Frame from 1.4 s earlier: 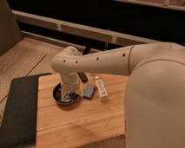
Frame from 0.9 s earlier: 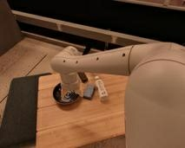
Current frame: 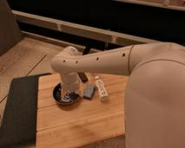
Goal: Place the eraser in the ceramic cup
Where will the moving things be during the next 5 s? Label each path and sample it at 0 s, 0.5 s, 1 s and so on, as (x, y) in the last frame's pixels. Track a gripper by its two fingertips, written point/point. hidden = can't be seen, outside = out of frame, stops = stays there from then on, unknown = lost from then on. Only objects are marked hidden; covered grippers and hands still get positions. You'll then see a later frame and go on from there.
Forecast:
robot's right gripper: (65, 98)/(83, 96) (65, 98)/(83, 96) (65, 96)/(83, 94) (69, 76)/(85, 74) (70, 76)/(86, 72) (72, 73)/(86, 67) (75, 66)/(89, 61) (74, 67)/(87, 62) (73, 70)/(85, 65) (75, 73)/(87, 68) (75, 73)/(87, 68)

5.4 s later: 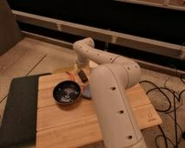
black eraser: (82, 76) (82, 76) (82, 76) (83, 76) (83, 75) (82, 69) (81, 61) (84, 56) (87, 52) (88, 55) (90, 57)
robot's right gripper: (75, 75)/(87, 70) (76, 75)/(87, 69) (77, 75)/(88, 70) (76, 78)/(86, 74) (80, 76)/(84, 75) (80, 69)/(81, 68) (81, 59)/(81, 59) (82, 57)/(83, 56) (89, 49)/(90, 49) (90, 54)/(91, 53) (90, 56)/(91, 56)

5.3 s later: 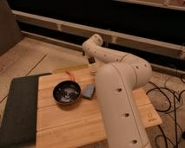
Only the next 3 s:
robot's right gripper: (90, 57)/(91, 57) (90, 57)/(91, 57) (91, 57)/(92, 57) (91, 59)/(92, 59) (89, 61)/(95, 58) (86, 62)/(97, 58) (86, 62)/(97, 58)

